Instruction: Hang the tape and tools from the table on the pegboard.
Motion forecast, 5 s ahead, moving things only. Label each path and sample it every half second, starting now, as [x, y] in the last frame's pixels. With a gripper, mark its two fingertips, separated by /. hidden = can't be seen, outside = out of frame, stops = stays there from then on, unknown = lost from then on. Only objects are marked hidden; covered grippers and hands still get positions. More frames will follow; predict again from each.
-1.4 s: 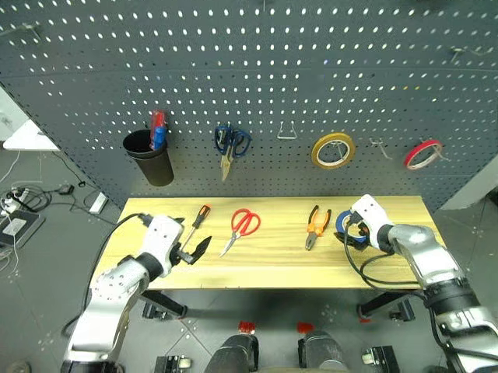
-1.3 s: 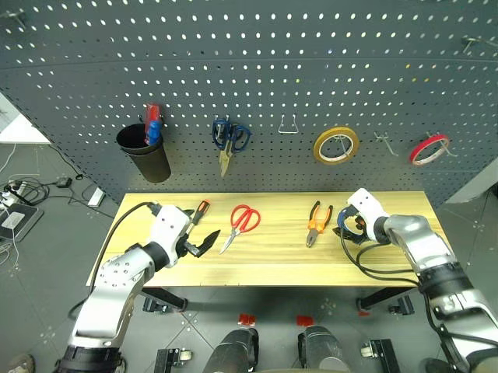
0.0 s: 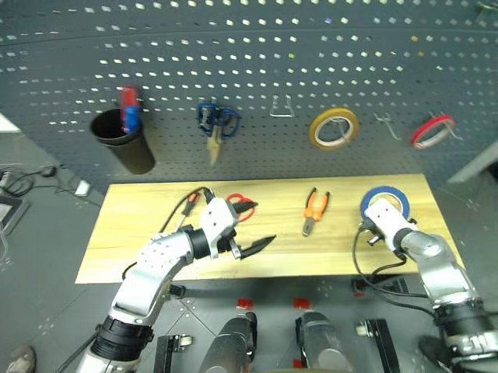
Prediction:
blue tape roll: [384, 206] [394, 162] [374, 135] [358, 133] [356, 131] [357, 128] [359, 124] [360, 123] [360, 123] [362, 123] [366, 122]
orange and black pliers: [314, 211] [307, 210] [302, 209] [300, 208] [300, 208] hidden hidden hidden [298, 199] [302, 188] [310, 163]
red-handled scissors: [236, 214] [231, 217] [227, 219] [224, 219] [223, 218] [222, 215] [221, 212] stops
orange and black screwdriver: [184, 215] [181, 218] [176, 221] [173, 222] [173, 222] [171, 220] [169, 217] [169, 215] stops
left gripper: [276, 235]/[258, 204] [283, 202]/[260, 173] [277, 193]/[254, 166] [253, 204]/[232, 176] [219, 219]/[201, 189] [213, 221]/[196, 190] [214, 221]/[197, 190] [216, 222]/[199, 191] [216, 223]/[200, 193] [215, 220]/[196, 193] [211, 214]/[185, 192]
right gripper: [373, 220]/[377, 215] [380, 184]/[384, 180] [361, 159]/[366, 155] [327, 175]/[340, 171] [292, 203]/[319, 201] [284, 204]/[310, 204] [283, 204]/[308, 204] [288, 207]/[304, 207] [292, 211]/[301, 211] [297, 202]/[306, 202] [307, 183]/[316, 182]

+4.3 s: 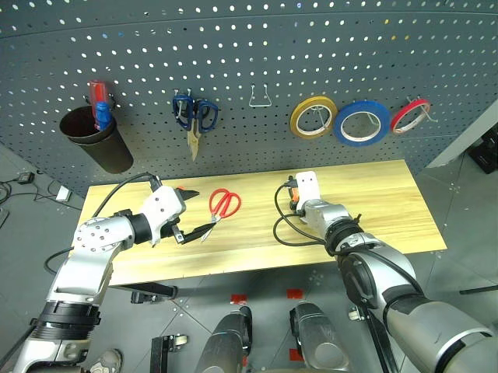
blue tape roll: [360, 123] [364, 122] [368, 122] [362, 121] [358, 120] [362, 120] [367, 121] [371, 122] [375, 123] [370, 121] [363, 120]
orange and black pliers: [299, 198] [307, 173] [315, 148] [273, 33] [237, 18] [229, 35] [241, 49] [256, 61] [270, 72] [267, 77] [265, 81]
orange and black screwdriver: [169, 215] [170, 213] [171, 211] [167, 213] [164, 213] [167, 210] [170, 208] [173, 206] [175, 204] [172, 206] [170, 207]
left gripper: [216, 222]/[200, 193] [212, 216]/[189, 192] [209, 210]/[178, 192] [202, 185]/[168, 171] [198, 169]/[163, 155] [203, 166]/[167, 150] [205, 168]/[171, 152] [207, 171]/[173, 154] [212, 172]/[177, 155] [208, 195]/[174, 181] [202, 217]/[167, 204]
right gripper: [293, 210]/[302, 210] [303, 190]/[312, 190] [313, 171]/[321, 169] [270, 63]/[281, 60] [236, 47]/[247, 43] [232, 62]/[241, 59] [244, 75]/[253, 72] [258, 87]/[267, 84] [271, 96]/[280, 93] [263, 154]/[282, 141] [254, 211]/[279, 190]

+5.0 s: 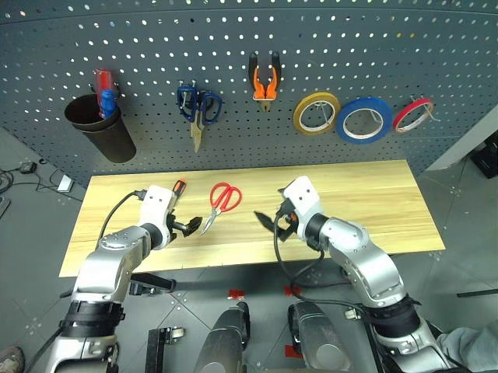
blue tape roll: [363, 120] [362, 121] [361, 122] [356, 124] [352, 125] [347, 126] [342, 127] [342, 122] [353, 110] [356, 97] [356, 90]
orange and black pliers: [265, 81] [264, 82] [262, 84] [259, 87] [257, 90] [252, 93] [248, 95] [244, 89] [248, 72] [241, 55] [236, 48]
red-handled scissors: [222, 205] [221, 206] [219, 207] [210, 201] [189, 180] [186, 161] [183, 142] [178, 131] [177, 117] [163, 105] [152, 104]
orange and black screwdriver: [170, 207] [168, 209] [167, 211] [166, 214] [166, 216] [164, 218] [161, 220] [157, 217] [155, 206] [149, 200] [146, 198]
left gripper: [202, 217]/[167, 204] [212, 222]/[181, 211] [213, 225]/[195, 219] [202, 218]/[197, 216] [182, 205]/[174, 203] [187, 205]/[166, 202] [191, 205]/[158, 202] [177, 219]/[138, 215] [166, 207]/[127, 204] [159, 200]/[134, 197] [150, 196]/[141, 194]
right gripper: [254, 211]/[279, 190] [245, 220]/[269, 196] [241, 224]/[264, 200] [249, 221]/[272, 197] [249, 212]/[272, 183] [243, 202]/[268, 174] [238, 192]/[264, 165] [227, 196]/[253, 169] [206, 200]/[230, 172] stops

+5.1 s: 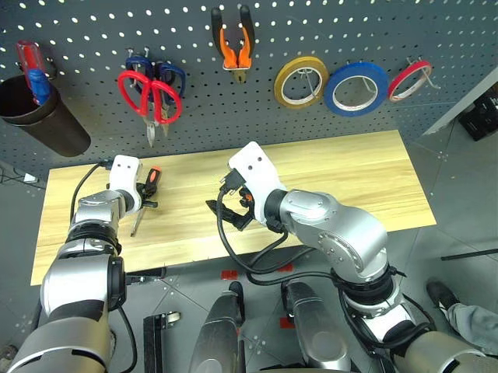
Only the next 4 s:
blue tape roll: [356, 89] [342, 99] [334, 130] [329, 144] [316, 145] [318, 145] [317, 147] [315, 149] [321, 152]
orange and black pliers: [235, 47] [227, 61] [242, 99] [244, 117] hidden [233, 122] [232, 124] [232, 127] [240, 129]
red-handled scissors: [150, 104] [149, 116] [180, 139] [188, 151] [174, 155] [177, 155] [177, 158] [178, 160] [188, 160]
orange and black screwdriver: [146, 198] [128, 222] [73, 171] [33, 81] [44, 100] [49, 106] [65, 128] [82, 149] [105, 162]
left gripper: [149, 195]/[142, 194] [134, 217]/[128, 214] [77, 168]/[70, 168] [36, 60]/[27, 62] [48, 82]/[39, 84] [52, 89]/[43, 91] [84, 126]/[60, 129] [115, 164]/[77, 168] [133, 214]/[87, 218]
right gripper: [205, 201]/[228, 172] [199, 212]/[222, 175] [191, 197]/[215, 156] [169, 165]/[195, 124] [159, 162]/[188, 120] [153, 166]/[182, 127] [171, 172]/[200, 136] [189, 179]/[218, 145] [226, 189]/[254, 163]

